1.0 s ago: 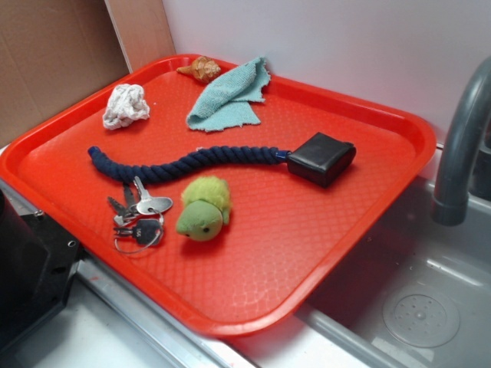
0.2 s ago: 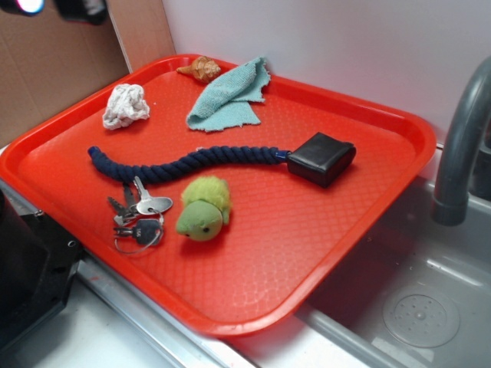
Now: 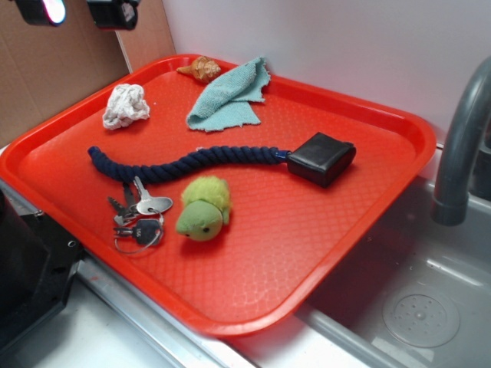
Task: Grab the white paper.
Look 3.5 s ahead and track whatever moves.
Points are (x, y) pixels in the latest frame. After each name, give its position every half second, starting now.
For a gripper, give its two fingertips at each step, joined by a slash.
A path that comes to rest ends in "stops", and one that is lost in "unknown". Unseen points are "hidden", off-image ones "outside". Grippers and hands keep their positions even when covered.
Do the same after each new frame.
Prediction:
robot's right gripper: (51, 21)/(109, 23) (47, 45)/(109, 39) (58, 55)/(118, 50) (96, 109)/(148, 108) (109, 113)/(144, 113) (88, 75)/(105, 76) (114, 3)/(131, 7) outside

